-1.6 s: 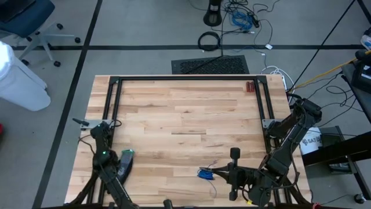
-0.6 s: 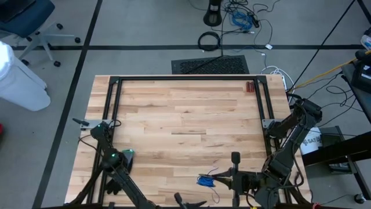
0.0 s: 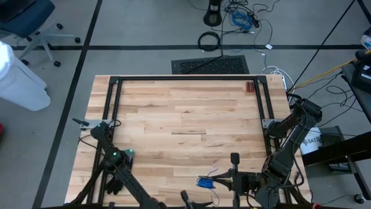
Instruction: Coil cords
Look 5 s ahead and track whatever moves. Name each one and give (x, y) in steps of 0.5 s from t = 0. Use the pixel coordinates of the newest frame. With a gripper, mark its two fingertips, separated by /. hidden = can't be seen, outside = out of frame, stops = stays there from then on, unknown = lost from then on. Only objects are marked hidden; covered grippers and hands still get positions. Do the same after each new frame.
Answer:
spool of blue wire: (205, 183) (205, 184) (206, 185) (207, 187) (213, 196) (221, 203) (222, 204) (223, 201) (224, 199) (223, 196) (218, 186)
robot's left gripper: (212, 203)/(214, 207) (214, 202)/(216, 206) (215, 203)/(215, 204) (221, 198)/(221, 198) (218, 195)/(218, 195) (207, 201)/(207, 201) (202, 203)/(202, 203) (202, 201)/(202, 201) (206, 195)/(206, 195) (207, 192)/(207, 192) (204, 188)/(204, 188)
robot's right gripper: (212, 178)/(212, 178) (212, 178)/(212, 178) (212, 178)/(212, 178) (212, 181)/(212, 181) (218, 190)/(218, 190) (226, 199)/(226, 199) (229, 200)/(229, 200) (230, 195)/(230, 195) (230, 196)/(230, 196) (229, 193)/(229, 193) (225, 183)/(225, 183)

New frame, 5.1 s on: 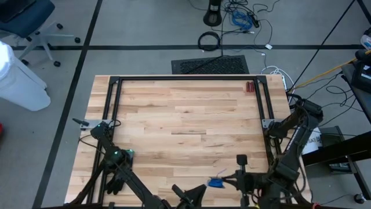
spool of blue wire: (216, 183) (210, 170) (204, 158) (198, 145) (193, 137) stops
robot's left gripper: (204, 186)/(205, 187) (206, 181)/(207, 183) (197, 199)/(199, 202) outside outside outside outside outside (185, 206)/outside (216, 173)/(219, 176) (228, 153)/(229, 155)
robot's right gripper: (222, 180)/(222, 180) (214, 169)/(214, 169) (214, 161)/(214, 161) (204, 143)/(204, 143) (198, 135)/(198, 135) (196, 136)/(196, 135) (196, 142)/(196, 138) (207, 151)/(208, 145) (225, 173)/(225, 170) (231, 175)/(231, 175) (237, 163)/(237, 163)

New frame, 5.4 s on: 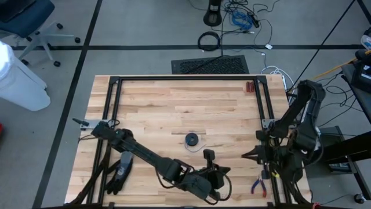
robot's left gripper: (231, 168)/(231, 168) (237, 152)/(237, 152) (223, 137)/(223, 137) (192, 136)/(192, 136) (177, 133)/(177, 133) (165, 126)/(165, 126) (161, 123)/(161, 123) (156, 124)/(156, 124) (155, 125)/(155, 125) (154, 123)/(154, 123) (149, 127)/(149, 127)
robot's right gripper: (242, 156)/(242, 156) (239, 160)/(239, 160) (238, 160)/(238, 160) (237, 159)/(237, 159) (235, 151)/(235, 151) (233, 137)/(233, 137) (228, 134)/(228, 134) (226, 130)/(226, 130) (225, 126)/(225, 126) stops

